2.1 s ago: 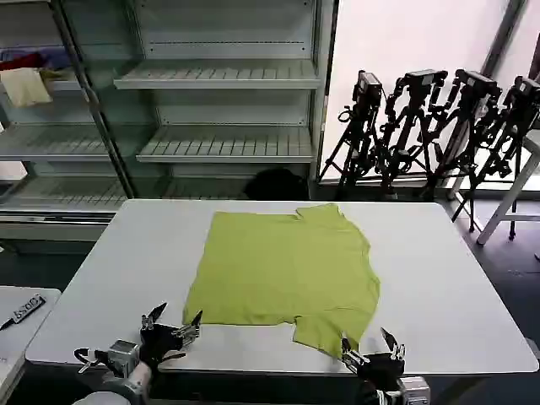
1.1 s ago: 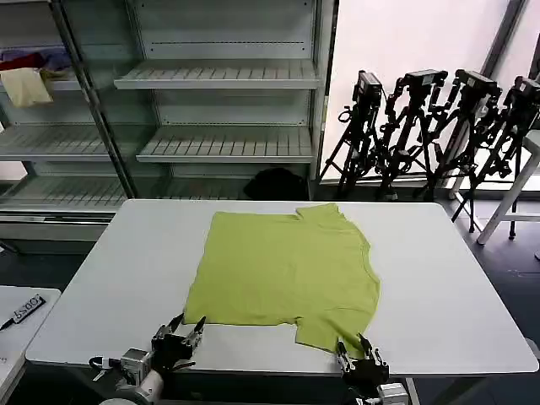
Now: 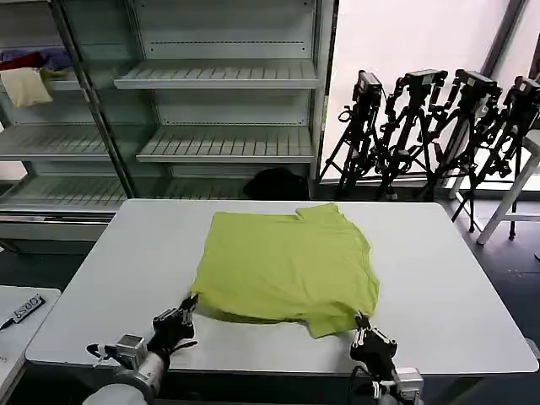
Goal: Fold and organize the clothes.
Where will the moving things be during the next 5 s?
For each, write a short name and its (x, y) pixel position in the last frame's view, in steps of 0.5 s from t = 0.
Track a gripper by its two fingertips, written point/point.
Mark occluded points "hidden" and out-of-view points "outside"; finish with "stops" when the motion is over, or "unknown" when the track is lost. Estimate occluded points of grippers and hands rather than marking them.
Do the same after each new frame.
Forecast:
green T-shirt: (287, 268) (288, 256) (288, 251) (288, 250) (287, 250) (287, 250) (287, 250) (287, 250) (285, 255) (278, 266) (268, 279)
robot's left gripper: (197, 294)/(197, 294) (199, 273)/(199, 273) (198, 265)/(199, 265) (193, 264)/(207, 266) (182, 259)/(210, 263) (185, 265)/(213, 270) (184, 274)/(209, 278) (203, 281)/(204, 281) (201, 282)/(201, 282) (183, 299)/(183, 299) (162, 328)/(162, 328)
robot's right gripper: (354, 305)/(354, 305) (348, 273)/(348, 273) (342, 260)/(342, 260) (336, 254)/(342, 253) (335, 250)/(364, 246) (355, 265)/(385, 262) (373, 277)/(374, 277) (371, 277)/(371, 277) (368, 279)/(368, 279) (365, 298)/(365, 298) (344, 319)/(355, 317)

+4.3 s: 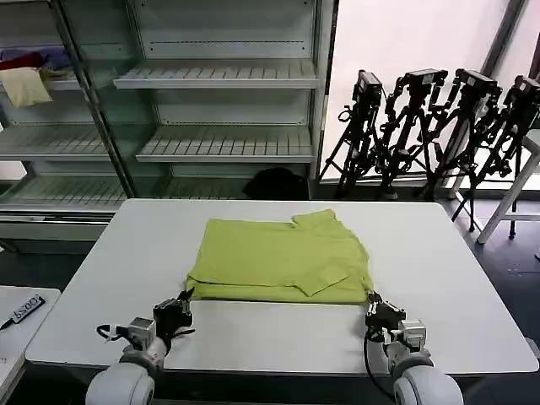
green T-shirt: (282, 261) (272, 274) (262, 287) (258, 293) (257, 293) (256, 293) (256, 293) (256, 293) (256, 292) stops
robot's left gripper: (192, 288)/(192, 288) (169, 316)/(169, 316) (141, 332)/(174, 336) (117, 309)/(153, 311) (140, 256)/(170, 260) (165, 232)/(190, 237) (172, 235)/(195, 241) (173, 241)/(196, 246) (187, 248)/(187, 248) (186, 247)/(186, 247) (180, 243)/(180, 243)
robot's right gripper: (367, 287)/(367, 287) (356, 313)/(356, 313) (331, 327)/(364, 319) (343, 302)/(378, 295) (323, 251)/(353, 245) (308, 230)/(334, 225) (302, 230)/(327, 225) (302, 232)/(325, 228) (311, 236)/(311, 236) (309, 235)/(309, 235) (309, 230)/(309, 230)

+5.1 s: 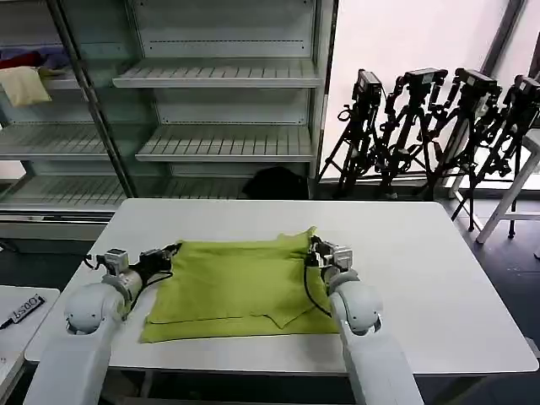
green T-shirt: (254, 289) (252, 296) (251, 303) (251, 306) (252, 306) (252, 306) (252, 306) (252, 306) (252, 306) (251, 304) (206, 295)
robot's left gripper: (179, 244)/(180, 244) (174, 260)/(174, 260) (178, 277)/(178, 277) (176, 286)/(176, 286) (162, 285)/(188, 293) (156, 278)/(183, 285) (148, 289)/(177, 291) (156, 304)/(168, 303) (170, 309)/(170, 309) (167, 301)/(167, 301) (114, 268)/(114, 268)
robot's right gripper: (310, 232)/(310, 232) (314, 255)/(314, 255) (319, 268)/(319, 268) (322, 274)/(322, 274) (312, 282)/(340, 274) (328, 285)/(355, 275) (336, 266)/(366, 259) (346, 252)/(377, 248) (351, 248)/(383, 245) (354, 250)/(386, 247) (360, 252)/(391, 250)

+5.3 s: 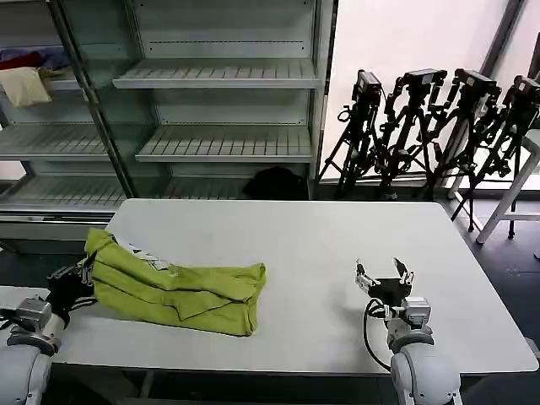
green T-shirt: (177, 290) (195, 294) (212, 297) (217, 299) (217, 299) (218, 299) (218, 299) (219, 299) (218, 298) (213, 297) (195, 292)
robot's left gripper: (94, 253)/(94, 253) (182, 258)/(182, 258) (240, 276)/(241, 276) (243, 282)/(271, 296) (258, 292)/(286, 305) (252, 273)/(282, 282) (166, 269)/(195, 271) (158, 281)/(186, 281) (180, 288)/(181, 288) (188, 290)/(188, 290) (167, 277)/(167, 277)
robot's right gripper: (359, 255)/(390, 253) (364, 260)/(396, 258) (364, 261)/(396, 259) (364, 262)/(396, 260) (364, 261)/(396, 259) (361, 258)/(392, 256) (349, 257)/(379, 253) (351, 260)/(382, 257) (352, 261)/(384, 257) stops

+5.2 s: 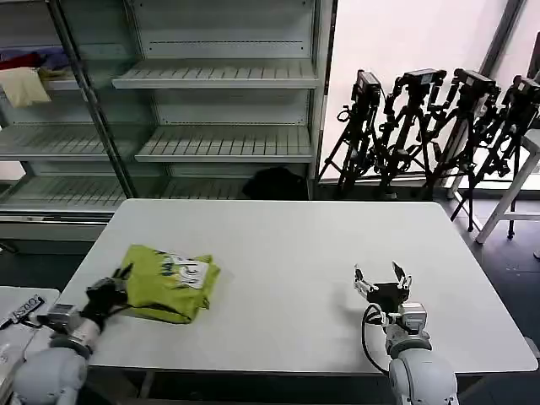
green T-shirt: (167, 283) (126, 267) (162, 271) (217, 282) (224, 283) (226, 283) (227, 283) (229, 283) (253, 285) (282, 285) (283, 286)
robot's left gripper: (138, 266)/(138, 266) (75, 226)/(75, 226) (187, 256)/(187, 256) (254, 271)/(255, 272) (259, 268)/(285, 282) (209, 237)/(241, 247) (164, 232)/(200, 238) (147, 232)/(184, 237) (149, 238)/(186, 242) (159, 240)/(195, 244) (161, 242)/(196, 246)
robot's right gripper: (357, 261)/(388, 258) (359, 263)/(390, 260) (369, 271)/(401, 269) (368, 274)/(400, 272) (339, 271)/(369, 269) (279, 271)/(306, 273) (263, 275)/(271, 276) (265, 280)/(265, 280) (292, 274)/(292, 274) (310, 276)/(337, 280) (335, 270)/(364, 271)

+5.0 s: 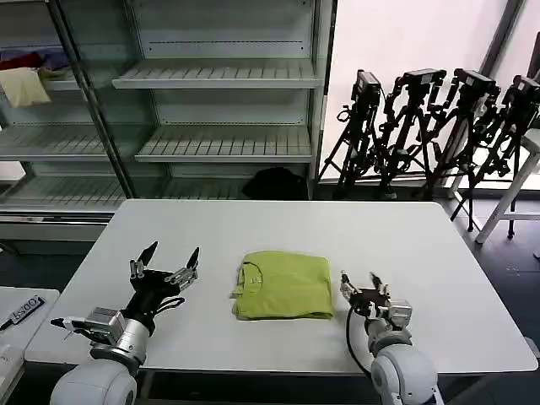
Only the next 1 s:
robot's right gripper: (335, 270)/(364, 271) (400, 264)/(434, 260) (418, 264)/(452, 259)

